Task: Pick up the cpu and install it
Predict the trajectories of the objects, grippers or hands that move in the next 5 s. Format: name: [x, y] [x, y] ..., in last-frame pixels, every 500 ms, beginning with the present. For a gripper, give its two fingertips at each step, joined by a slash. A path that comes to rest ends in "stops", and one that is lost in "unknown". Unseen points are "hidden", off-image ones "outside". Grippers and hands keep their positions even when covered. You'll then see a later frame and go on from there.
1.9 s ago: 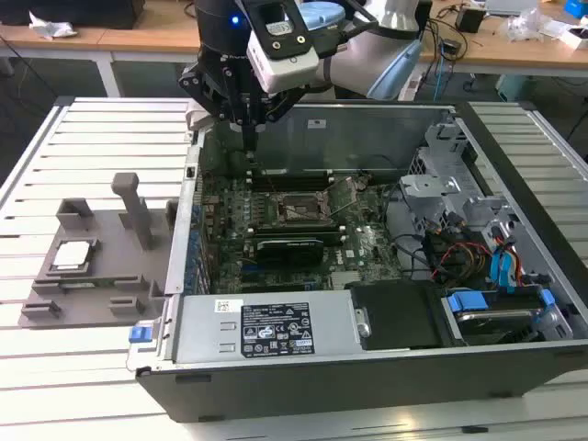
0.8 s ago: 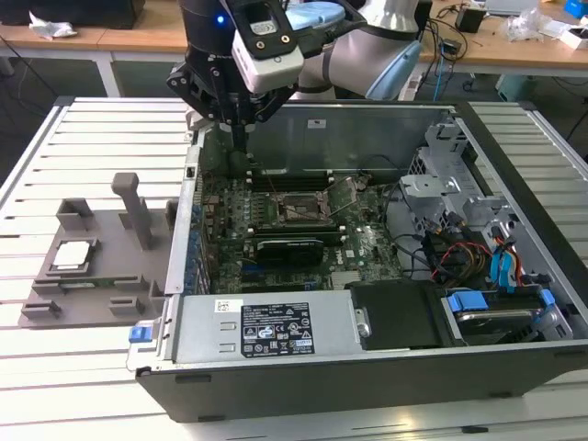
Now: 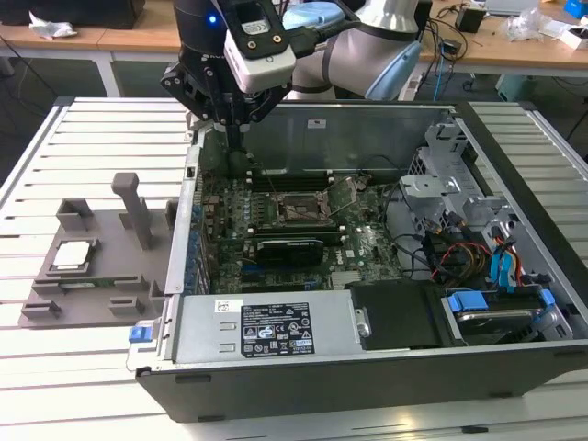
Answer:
gripper: [239, 152]/[239, 152] [234, 152]/[234, 152] [230, 152]/[229, 152] [225, 152]/[225, 152] [221, 152]/[221, 152] [216, 152]/[215, 152] [210, 152]/[210, 152] [204, 152]/[204, 152] [200, 152]/[199, 152] [194, 152]/[193, 152] [187, 152]/[186, 152]

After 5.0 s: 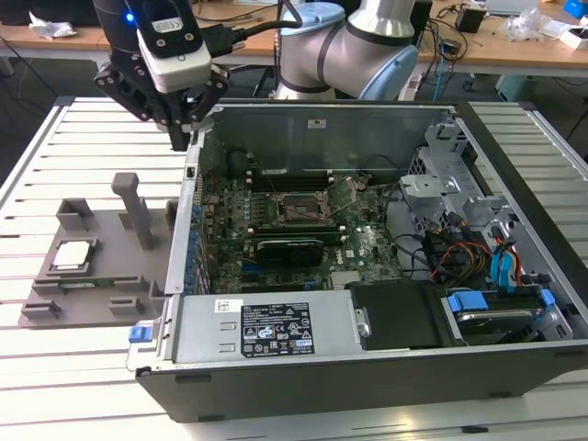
gripper: [187, 152]/[186, 152] [181, 152]/[180, 152] [174, 152]/[174, 152] [168, 152]/[168, 152] [163, 152]/[162, 152] [156, 153]/[156, 152] [151, 153]/[150, 153] [145, 153]/[145, 153] [139, 153]/[139, 153] [133, 153]/[132, 153] [126, 153]/[126, 153]

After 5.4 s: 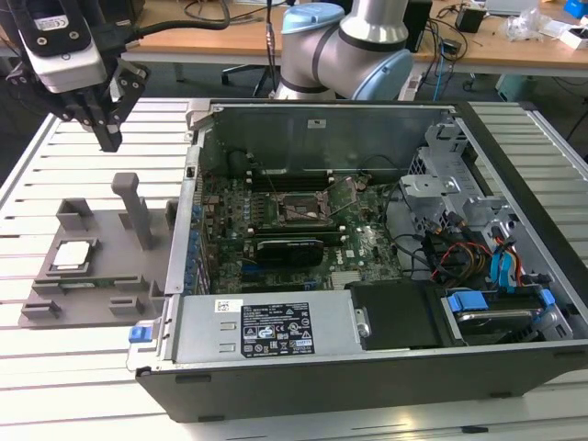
gripper: [120, 153]/[119, 153] [113, 153]/[113, 153] [107, 153]/[106, 153] [101, 153]/[100, 153] [94, 153]/[93, 153] [86, 154]/[86, 154] [79, 154]/[79, 154] [68, 154]/[67, 154] [57, 154]/[56, 154] [47, 154]/[47, 154] [35, 155]/[35, 155]

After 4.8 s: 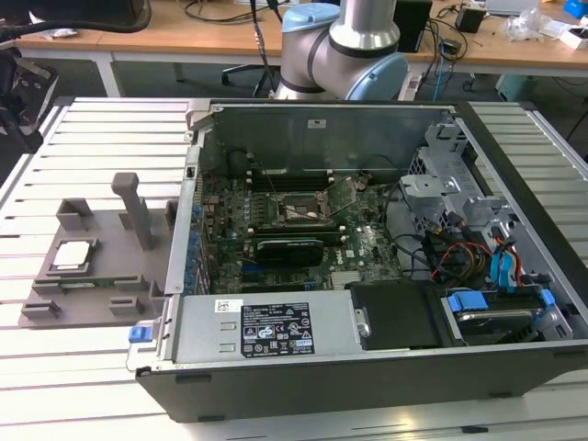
gripper: [39, 155]/[38, 155] [29, 155]/[29, 155] [17, 155]/[17, 155] [8, 155]/[7, 155] outside outside outside outside outside stops

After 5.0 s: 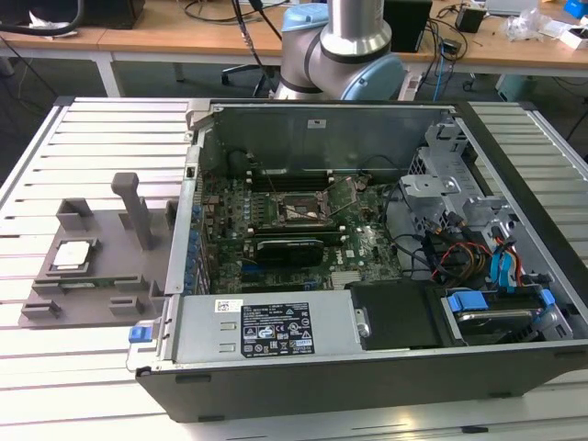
gripper: outside outside outside outside outside outside outside outside outside [2, 161]/outside [7, 165]/outside

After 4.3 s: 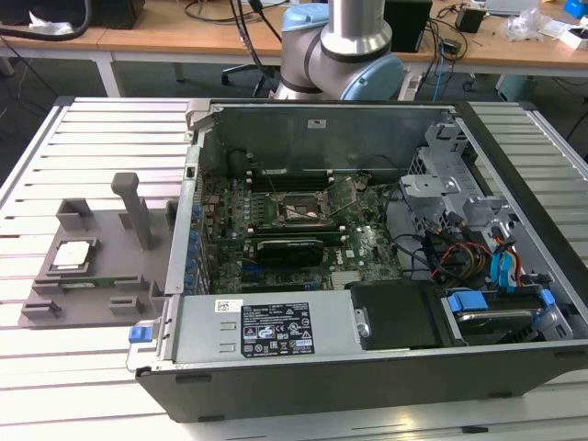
gripper: outside [6, 164]/outside [9, 167]/outside [12, 171]/outside [14, 173]/outside [17, 177]/outside [19, 180]/outside [21, 182]/outside [23, 185]/outside [24, 187]/outside [26, 190]/outside

